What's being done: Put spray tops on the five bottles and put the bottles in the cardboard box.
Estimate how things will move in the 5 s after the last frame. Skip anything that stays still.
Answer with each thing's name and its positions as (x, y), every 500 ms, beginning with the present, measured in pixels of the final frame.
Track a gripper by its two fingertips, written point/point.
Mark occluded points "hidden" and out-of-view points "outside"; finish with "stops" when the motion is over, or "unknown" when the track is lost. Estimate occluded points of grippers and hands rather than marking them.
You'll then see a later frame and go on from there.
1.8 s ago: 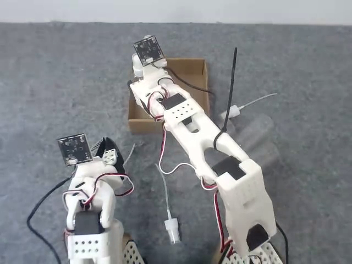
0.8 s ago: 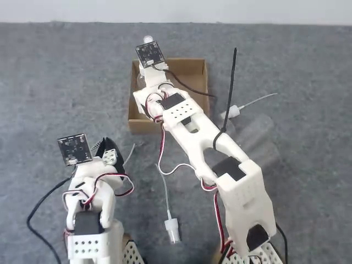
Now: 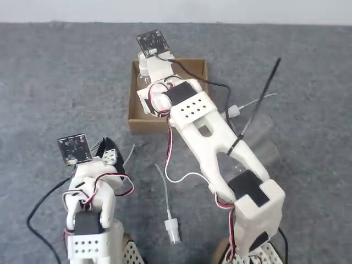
right gripper: (144, 92)/(168, 84) (155, 102)/(181, 92) (172, 117)/(196, 103) (204, 124)/(224, 106) (229, 149)/(239, 125) (249, 173)/(250, 143) (248, 181)/(247, 150) (247, 180)/(245, 151) (253, 180)/(252, 154) (258, 182)/(258, 156) (258, 182)/(259, 157)

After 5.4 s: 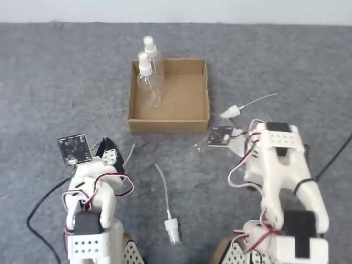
right gripper: (249, 182)/(252, 157) (216, 179)/(225, 156) (197, 180)/(209, 158) (188, 184)/(200, 163) (188, 189)/(200, 165) (187, 188)/(199, 165) (184, 184)/(197, 162) (179, 176)/(195, 156) (186, 165)/(206, 149) (200, 154)/(225, 141) (216, 142)/(245, 133)

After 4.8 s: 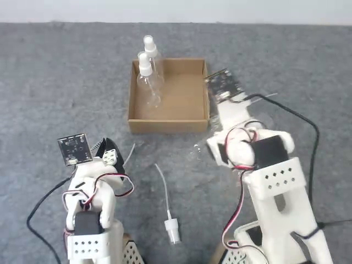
clear plastic bottle: (227, 151) (240, 146) (242, 145) (256, 142) (273, 138) (287, 134) (291, 133) stops
white spray top with tube: (169, 217) (169, 217) (169, 217) (169, 217) (169, 217) (169, 217) (169, 217) (171, 216) (169, 208) (155, 188) (145, 175)
left gripper: (103, 138)/(107, 137) (105, 142)/(111, 141) (102, 155)/(114, 156) (116, 172)/(124, 179) (135, 190)/(135, 203) (153, 206)/(147, 225) (167, 214)/(159, 234) (177, 220)/(168, 235) (178, 213)/(172, 223) (167, 188)/(166, 199) (154, 173)/(158, 183)
right gripper: (209, 147)/(237, 137) (220, 137)/(249, 130) (222, 135)/(251, 129) (238, 128)/(267, 126) (258, 119)/(286, 122) (275, 111)/(302, 119) (280, 110)/(306, 119) stops

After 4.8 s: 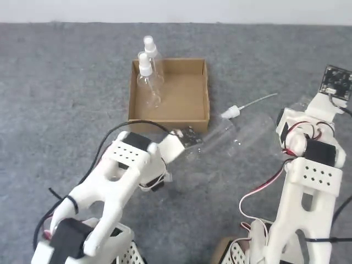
clear plastic bottle: (293, 132) (293, 132) (293, 132) (293, 132) (293, 132) (283, 132) (268, 133) (252, 131) (245, 132) (239, 135) (224, 137)
white spray top with tube: (146, 174) (144, 177) (144, 178) (145, 178) (147, 177) (150, 169) (156, 160) (153, 155) (154, 142) (156, 127) (150, 116)
left gripper: (155, 172)/(158, 182) (153, 174)/(157, 184) (153, 175)/(157, 185) (155, 172)/(159, 183) (156, 170)/(160, 181) (160, 159)/(165, 168) (161, 145)/(170, 151) (154, 133)/(166, 136) (153, 121)/(167, 124) (155, 110)/(171, 114) (143, 102)/(161, 105)
right gripper: (282, 110)/(308, 119) (282, 110)/(308, 119) (282, 110)/(308, 119) (282, 110)/(308, 119) (282, 110)/(308, 119) (271, 111)/(298, 118) (256, 114)/(284, 118) (236, 116)/(266, 117) (228, 118)/(259, 117) (223, 120)/(255, 117) (206, 126)/(237, 118)

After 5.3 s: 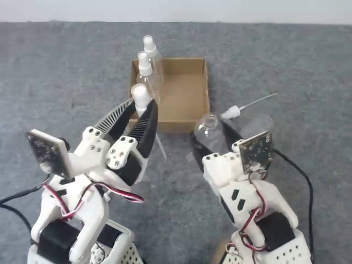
clear plastic bottle: (211, 141) (202, 146) (193, 150) (184, 154) stops
white spray top with tube: (145, 109) (138, 103) (130, 98) (122, 93) (139, 98) (157, 103) (162, 111) (168, 120) (175, 130) (179, 137) (178, 137)
left gripper: (135, 98)/(154, 100) (126, 94)/(147, 95) (116, 90)/(138, 89) (107, 86)/(128, 82) (125, 90)/(146, 88) (144, 94)/(164, 94) (150, 103)/(169, 104) (157, 112)/(175, 114) (166, 121)/(184, 125) (166, 125)/(186, 130) (150, 113)/(172, 116)
right gripper: (191, 133)/(221, 119) (183, 139)/(209, 124) (176, 145)/(200, 130) (168, 152)/(191, 135) stops

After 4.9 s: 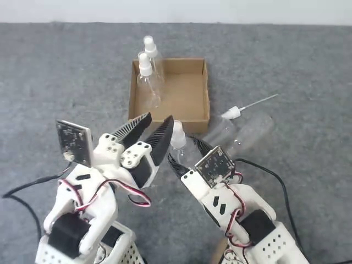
white spray top with tube: (178, 137) (179, 138) (178, 138) (177, 138) (177, 140) (179, 145) (181, 150) (180, 150) (179, 148) (180, 147) (181, 145)
left gripper: (150, 113)/(172, 116) (154, 115)/(175, 117) (143, 116)/(165, 118) (133, 117)/(154, 118) (130, 120)/(151, 121) (140, 123)/(160, 126) (149, 126)/(169, 131) (135, 122)/(155, 125) (98, 122)/(117, 119) (68, 131)/(86, 123) (66, 139)/(83, 130)
right gripper: (168, 153)/(189, 136) (168, 153)/(189, 136) (168, 154)/(189, 137) (168, 154)/(189, 137) (167, 156)/(188, 138) (165, 161)/(183, 138) (163, 165)/(179, 138) (162, 160)/(182, 138) (163, 154)/(186, 137) (164, 154)/(186, 136) (164, 150)/(185, 131)

